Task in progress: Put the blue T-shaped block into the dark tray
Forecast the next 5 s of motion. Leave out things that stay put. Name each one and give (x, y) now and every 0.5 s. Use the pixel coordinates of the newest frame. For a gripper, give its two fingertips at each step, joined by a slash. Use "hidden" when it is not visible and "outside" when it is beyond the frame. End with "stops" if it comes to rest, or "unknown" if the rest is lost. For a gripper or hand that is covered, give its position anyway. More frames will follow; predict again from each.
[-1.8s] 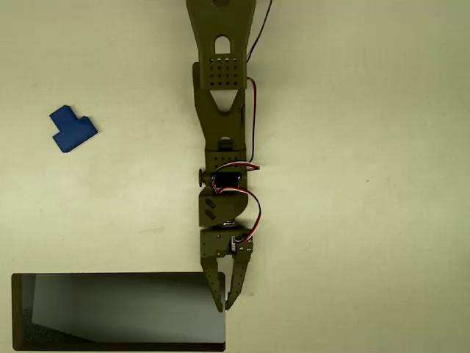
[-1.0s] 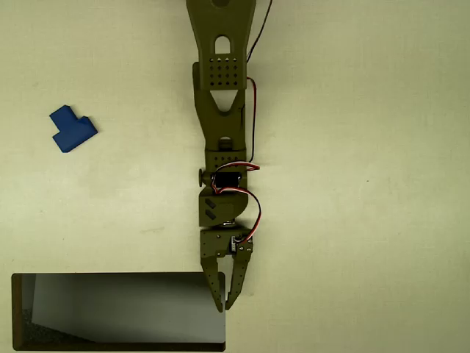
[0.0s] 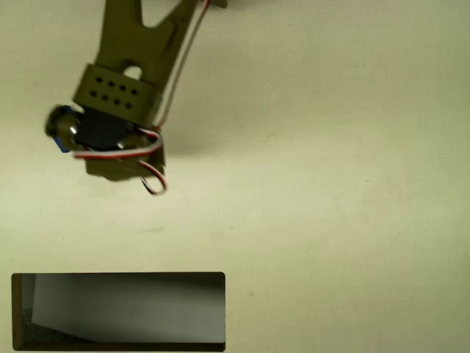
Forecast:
blue T-shaped block: (73, 129) (73, 129) (81, 131) hidden hidden hidden (115, 128) (95, 165) (92, 199) (105, 211) (117, 222)
olive robot gripper: (129, 153)/(135, 150) (31, 99)/(37, 95) (51, 120)/(57, 116) (106, 138)/(112, 134) (117, 131)/(123, 128) (117, 119)/(123, 117) (114, 111)/(120, 111) (96, 146)/(103, 146) (92, 179)/(98, 179) (99, 193)/(105, 192) (105, 208)/(112, 206)

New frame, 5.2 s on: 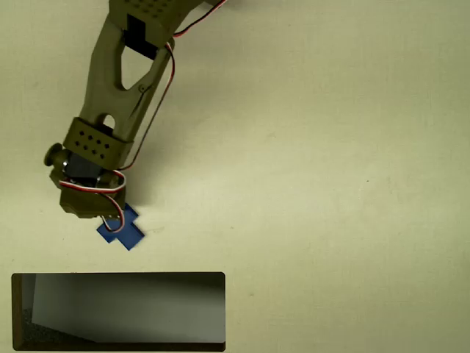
blue T-shaped block: (123, 227) (141, 255) (150, 272) hidden hidden hidden hidden hidden hidden hidden hidden
olive robot gripper: (108, 213)/(115, 211) (133, 238)/(140, 237) (146, 283)/(154, 282) (153, 318)/(160, 317) (170, 307)/(177, 306) (192, 310)/(198, 309) stops

